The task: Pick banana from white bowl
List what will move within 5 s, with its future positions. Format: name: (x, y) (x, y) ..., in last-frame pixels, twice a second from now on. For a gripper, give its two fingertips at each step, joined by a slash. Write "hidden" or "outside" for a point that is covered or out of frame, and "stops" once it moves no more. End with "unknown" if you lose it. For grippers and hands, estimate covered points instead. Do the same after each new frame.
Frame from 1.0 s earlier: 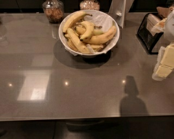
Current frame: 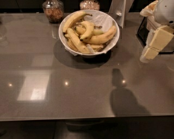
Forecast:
robot gripper: (141, 14)/(143, 61) (135, 7)/(136, 52) (130, 5)/(131, 47) (125, 4)/(126, 45) (117, 12)/(118, 42) (109, 21)/(111, 41) (105, 25)/(108, 43) (106, 20)/(110, 46) (107, 16)/(113, 48) (105, 20)/(109, 46) (103, 25)/(106, 45)

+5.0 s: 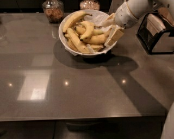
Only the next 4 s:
robot gripper: (103, 25)/(106, 45) (103, 28)/(105, 44) (103, 31)/(104, 42) (101, 32)/(104, 43) (98, 33)/(102, 45) (98, 33)/(102, 45) (97, 33)/(101, 45) (98, 33)/(102, 44) (102, 31)/(106, 43)

